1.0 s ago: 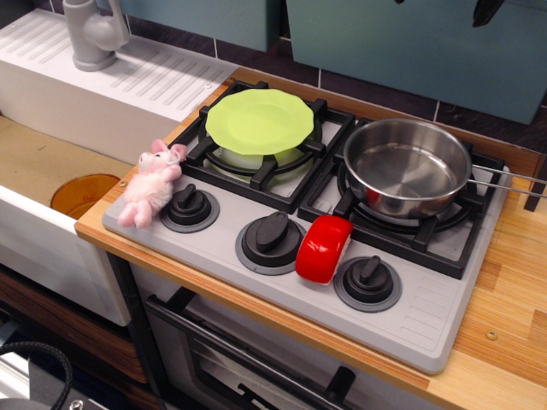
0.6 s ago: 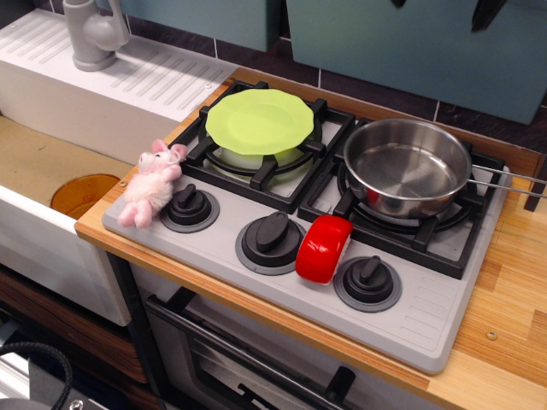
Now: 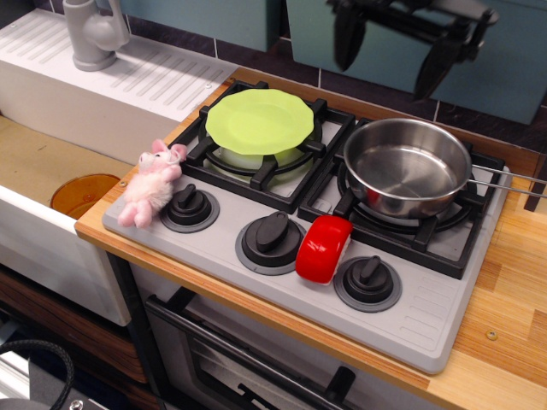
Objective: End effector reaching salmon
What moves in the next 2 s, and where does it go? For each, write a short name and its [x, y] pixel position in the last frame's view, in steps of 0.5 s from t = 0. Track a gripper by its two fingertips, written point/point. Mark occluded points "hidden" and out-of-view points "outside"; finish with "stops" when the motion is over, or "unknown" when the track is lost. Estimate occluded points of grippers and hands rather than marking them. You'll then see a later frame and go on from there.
black robot gripper: [344, 70]/[418, 99] [313, 128]/[384, 159] [290, 167]/[363, 201] [291, 209]/[362, 243] [293, 240]/[363, 275]

